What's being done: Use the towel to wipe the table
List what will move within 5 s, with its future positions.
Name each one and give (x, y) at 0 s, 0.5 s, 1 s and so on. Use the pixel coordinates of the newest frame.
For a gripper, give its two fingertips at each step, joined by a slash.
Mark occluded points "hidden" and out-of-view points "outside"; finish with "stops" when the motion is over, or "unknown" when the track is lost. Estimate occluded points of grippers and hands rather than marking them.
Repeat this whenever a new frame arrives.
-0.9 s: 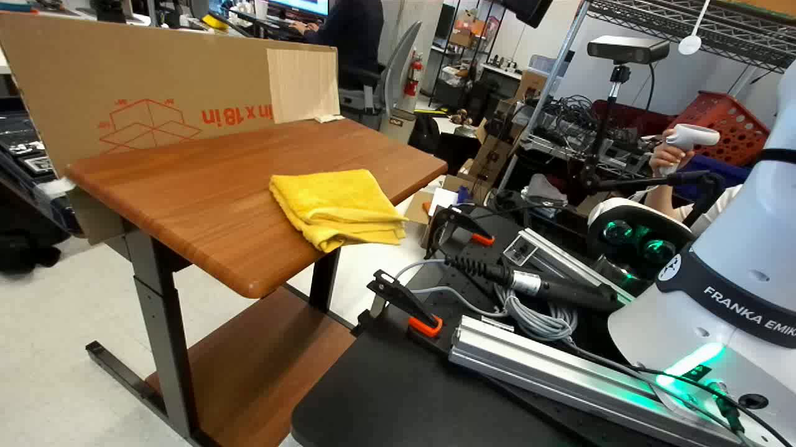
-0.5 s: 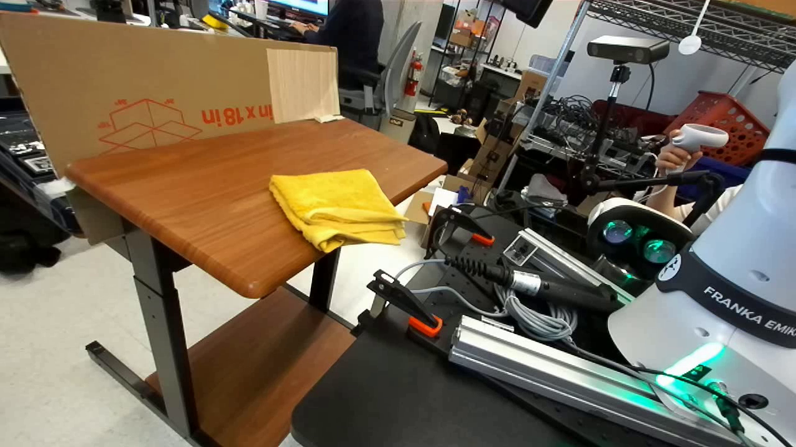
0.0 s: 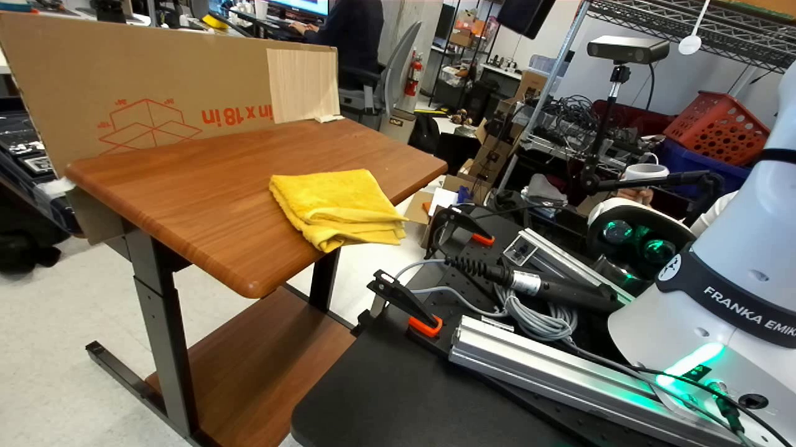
yellow towel: (336, 207) (336, 207) (336, 207) (336, 207) (336, 207) (338, 203) (349, 190) (372, 176) (344, 170) (337, 156) (354, 151)
gripper: (521, 36)/(508, 33) (460, 107)/(421, 107) (414, 153)/(365, 150) (404, 163)/(354, 161) (389, 187)/(337, 188) (386, 199)/(337, 198) (390, 191)/(343, 185) (414, 182)/(373, 173) (384, 182)/(341, 174) (365, 173)/(326, 162) (397, 157)/(365, 145)

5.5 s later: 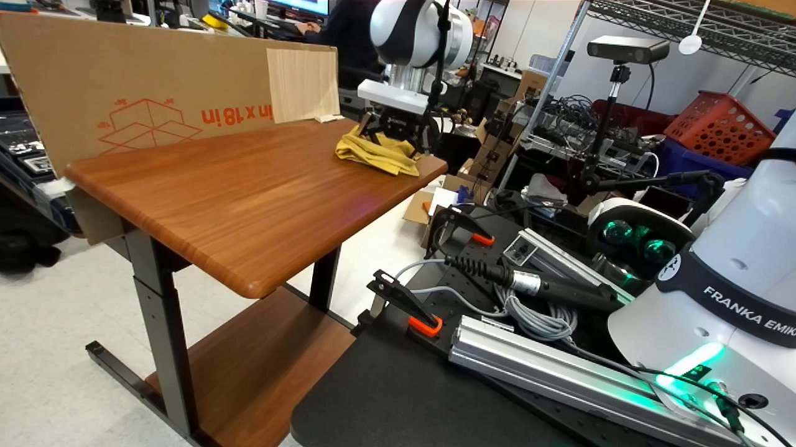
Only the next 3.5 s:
yellow towel: (377, 151) (351, 170) (325, 188) (314, 187) (319, 169) (347, 155) (392, 151) (392, 151)
gripper: (408, 169)/(374, 159) (386, 176)/(340, 170) (350, 201)/(293, 199) (341, 202)/(283, 201) (341, 179)/(291, 172) (363, 164)/(321, 154) (409, 167)/(374, 158) (404, 146)/(368, 133)

